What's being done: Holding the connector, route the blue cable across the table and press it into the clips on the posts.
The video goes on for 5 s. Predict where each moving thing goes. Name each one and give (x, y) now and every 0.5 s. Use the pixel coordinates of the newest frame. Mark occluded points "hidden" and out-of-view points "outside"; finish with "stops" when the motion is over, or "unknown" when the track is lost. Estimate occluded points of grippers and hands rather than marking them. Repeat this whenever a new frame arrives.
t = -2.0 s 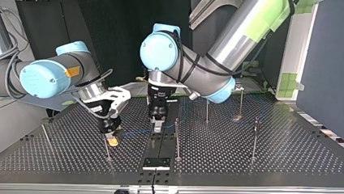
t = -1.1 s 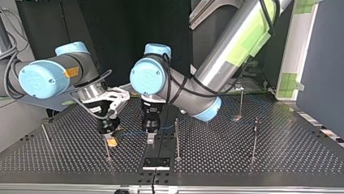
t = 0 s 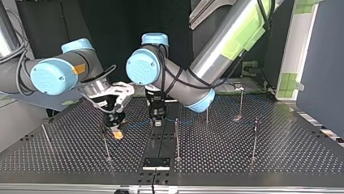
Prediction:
blue cable: (208, 106) (208, 105) (208, 104) (207, 102) (206, 100) (206, 100) (205, 101) (204, 102) (203, 103) stops
small cable connector: (123, 127) (126, 119) (128, 111) (128, 100) (131, 90) (131, 86) (124, 90) (120, 94) (115, 99) (112, 99) (110, 99)
robot's left gripper: (159, 125) (160, 124) (161, 111) (163, 101) (165, 86) (164, 83) (159, 91) (160, 102) (165, 111) (164, 107) (158, 100)
robot's right gripper: (122, 130) (127, 121) (129, 112) (127, 102) (131, 90) (130, 85) (123, 92) (120, 94) (115, 100) (112, 101) (110, 101)

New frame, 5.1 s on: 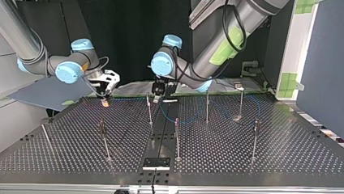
blue cable: (201, 103) (199, 104) (197, 104) (197, 105) (197, 105) (197, 105) (196, 105) (195, 106) (192, 107) (191, 108) (189, 109)
small cable connector: (109, 99) (102, 101) (96, 103) (96, 104) (96, 104) (98, 105) (95, 106) (89, 111) (82, 115) (80, 118) (79, 123)
robot's left gripper: (156, 98) (146, 87) (129, 84) (129, 93) (126, 99) (129, 103) (127, 103) (128, 101) (120, 107) (114, 119) (118, 129)
robot's right gripper: (109, 100) (100, 104) (96, 105) (95, 106) (96, 106) (97, 106) (95, 107) (91, 111) (82, 117) (80, 121) (78, 126)

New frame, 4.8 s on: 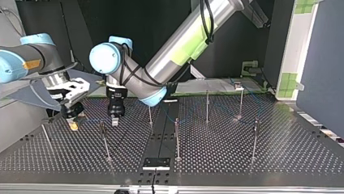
small cable connector: (81, 120) (76, 128) (74, 133) (73, 135) (73, 135) (74, 134) stops
robot's left gripper: (115, 124) (120, 133) (123, 136) (122, 135) (121, 128) (119, 117) (116, 117) (120, 115) (111, 91) (108, 64) (115, 48)
robot's right gripper: (80, 122) (75, 131) (73, 137) (72, 139) (72, 138) (73, 138) stops

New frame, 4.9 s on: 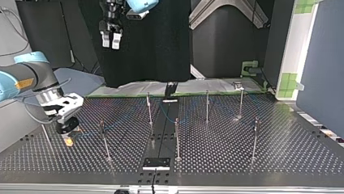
robot's left gripper: (110, 46) (128, 59) (144, 70) (160, 75) (176, 70) (183, 59) (190, 49) stops

